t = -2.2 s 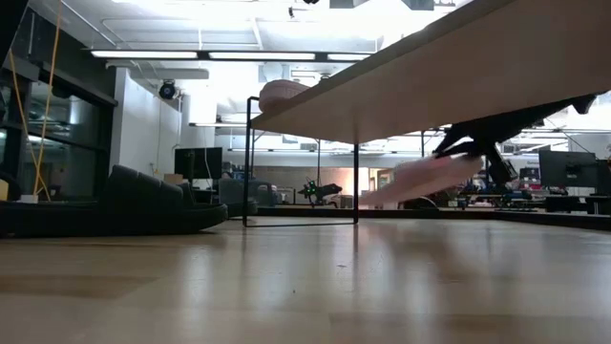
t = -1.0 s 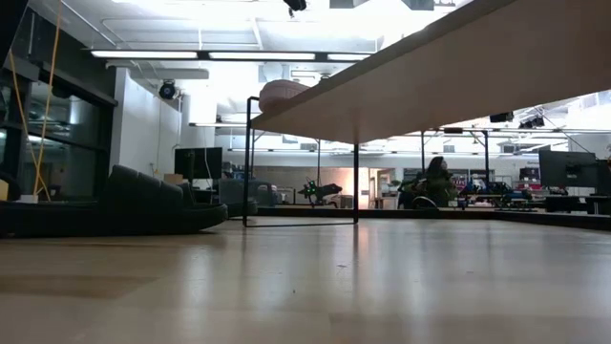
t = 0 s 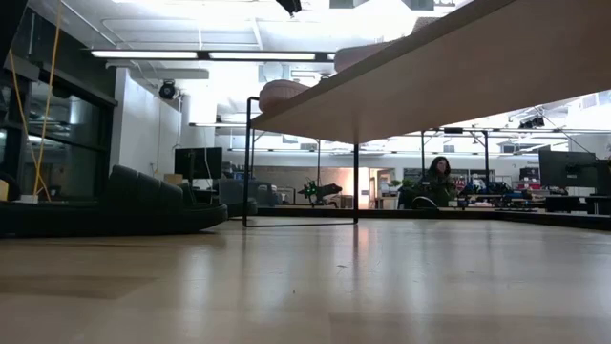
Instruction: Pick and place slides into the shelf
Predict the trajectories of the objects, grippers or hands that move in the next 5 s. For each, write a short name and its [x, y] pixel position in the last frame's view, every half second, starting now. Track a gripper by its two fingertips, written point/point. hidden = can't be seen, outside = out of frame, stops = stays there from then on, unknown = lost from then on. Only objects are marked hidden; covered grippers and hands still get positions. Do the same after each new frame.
pink slide: [399, 63] [406, 31] [394, 62] [376, 74] [357, 80] [345, 84] [345, 84] [347, 83] stops
right gripper: [425, 40]/[427, 47] [434, 10]/[436, 17] [422, 38]/[424, 46] [407, 50]/[409, 58] [390, 58]/[392, 66] [379, 63]/[381, 71] [378, 63]/[380, 71] [380, 61]/[384, 73] [383, 58]/[390, 79] [405, 63]/[412, 87] [431, 70]/[438, 96]

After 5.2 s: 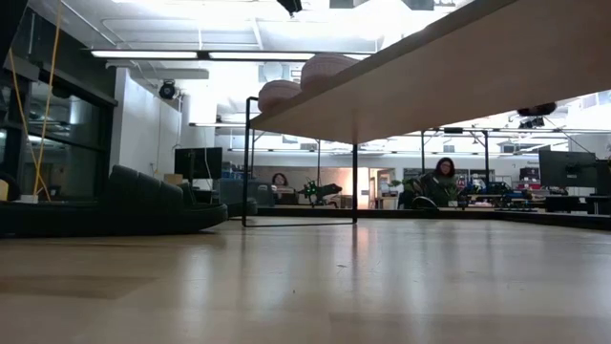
pink slide: [347, 78] [347, 78] [339, 81] [332, 81] stops
pink slide: [296, 99] [296, 99] [289, 101] [284, 101] stops
left gripper: [291, 14]/[302, 11] [291, 14]/[302, 11] [291, 14]/[301, 11] [291, 14]/[300, 11] [280, 21]/[288, 18] [248, 28]/[252, 26] outside [171, 42]/[174, 38] [163, 91]/[170, 85] [156, 140]/[166, 131] [151, 149]/[166, 138]
right gripper: [441, 73]/[449, 99] [476, 91]/[482, 115] [476, 91]/[482, 112] [468, 85]/[474, 104] [472, 77]/[477, 96] [479, 59]/[485, 78] stops

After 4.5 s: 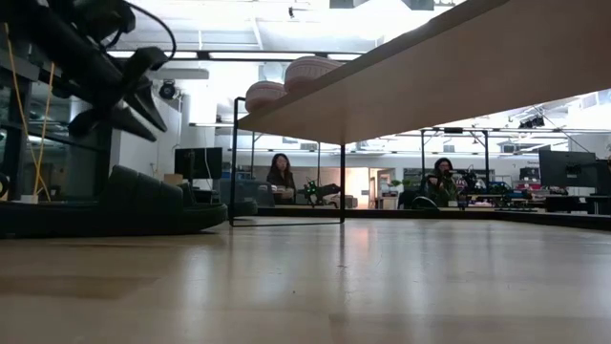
black slide: [202, 204] [202, 204] [202, 204] [202, 204] [202, 204] [203, 204] [204, 204] [206, 204] [209, 204] [213, 204] [216, 204]
left gripper: [156, 140]/[166, 131] [151, 149]/[166, 138] [151, 158]/[166, 147] [149, 169]/[164, 158] [137, 187]/[161, 177] [144, 193]/[167, 183] [150, 194]/[173, 183] [156, 196]/[179, 183] [162, 194]/[181, 185] [170, 192]/[181, 187] [174, 191]/[180, 187]

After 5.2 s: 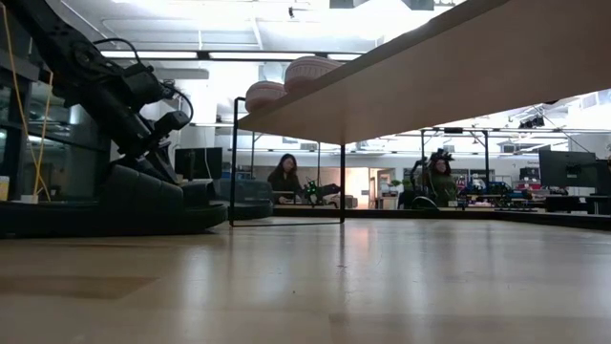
black slide: [217, 204] [216, 204] [220, 205] [220, 205] [222, 204] [222, 204] [223, 203] [223, 196] [229, 172] [230, 123] [221, 67]
left gripper: [175, 190]/[180, 186] [169, 189]/[183, 180] [178, 196]/[193, 188] [178, 200]/[193, 192] [184, 194]/[196, 184] [187, 191]/[197, 181] [189, 190]/[194, 184] [198, 178]/[203, 172] [208, 157]/[213, 149] [202, 111]/[208, 103] [192, 58]/[198, 50]

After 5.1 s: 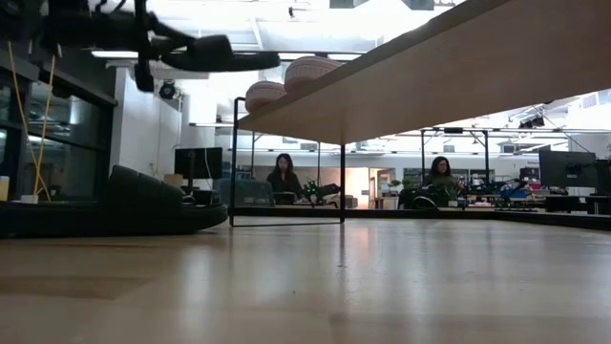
black slide: [219, 56] hidden hidden hidden hidden [448, 0] [448, 1] [449, 0] hidden hidden hidden
right gripper: [481, 62]/[487, 81] [484, 46]/[489, 67] [486, 30]/[492, 53] outside outside outside outside outside outside outside outside

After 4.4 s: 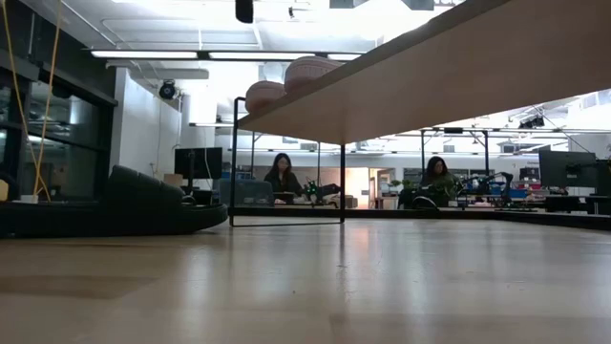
black slide: hidden hidden hidden [420, 14] [419, 28] [410, 38] [397, 43] stops
right gripper: outside outside outside outside [456, 11]/[460, 21] [450, 15]/[454, 25] [439, 21]/[443, 31] [434, 24]/[438, 33] [435, 23]/[441, 36] [445, 21]/[453, 46] [458, 23]/[466, 52]

